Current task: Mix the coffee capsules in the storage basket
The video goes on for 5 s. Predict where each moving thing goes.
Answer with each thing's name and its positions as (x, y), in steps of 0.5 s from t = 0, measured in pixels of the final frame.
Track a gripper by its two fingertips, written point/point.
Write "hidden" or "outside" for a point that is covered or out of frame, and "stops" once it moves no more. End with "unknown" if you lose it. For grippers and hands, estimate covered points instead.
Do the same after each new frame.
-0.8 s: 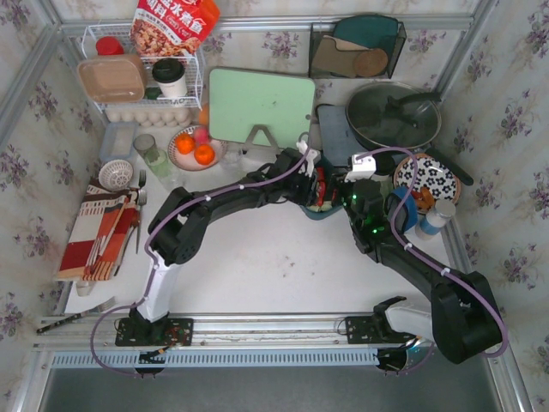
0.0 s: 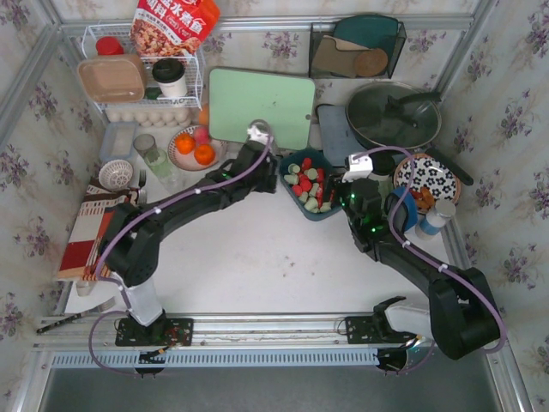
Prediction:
robot's left gripper: (257, 177)/(275, 181) (205, 202)/(230, 205) (225, 182)/(249, 180) (232, 176)/(254, 175) (235, 180)/(247, 180) (232, 187)/(245, 188) (259, 214)/(268, 226) (275, 216)/(280, 231) (280, 216)/(284, 232) (263, 198)/(279, 226) (247, 197)/(269, 220)
robot's right gripper: (323, 180)/(343, 178) (304, 184)/(322, 180) (299, 190)/(317, 184) (302, 191)/(320, 185) (302, 190)/(320, 184) (301, 187)/(319, 180) (288, 199)/(304, 193) (271, 225)/(283, 219) (272, 223)/(276, 221) (304, 195)/(311, 194) (341, 188)/(348, 189)

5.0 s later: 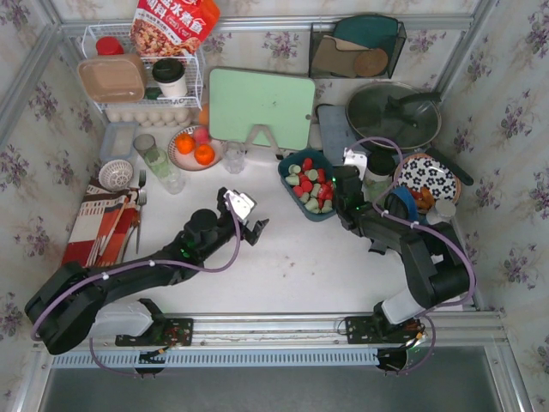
blue bowl: (398, 210) (398, 210) (398, 210) (398, 210) (398, 210) (396, 212) (389, 219) stops
robot's left gripper: (246, 197)/(268, 219) (239, 195)/(263, 216) (221, 195)/(248, 214) (203, 203)/(233, 218) (205, 205)/(234, 219) (204, 205)/(233, 220) (189, 202)/(219, 214) (146, 212)/(176, 213) (157, 205)/(185, 206) (152, 199)/(180, 199) (156, 203)/(183, 204)
robot's right gripper: (340, 188)/(348, 188) (333, 181)/(355, 184) (348, 188)/(378, 194) (363, 197)/(394, 205) (357, 206)/(388, 208) (364, 200)/(394, 204) (353, 191)/(382, 190) stops

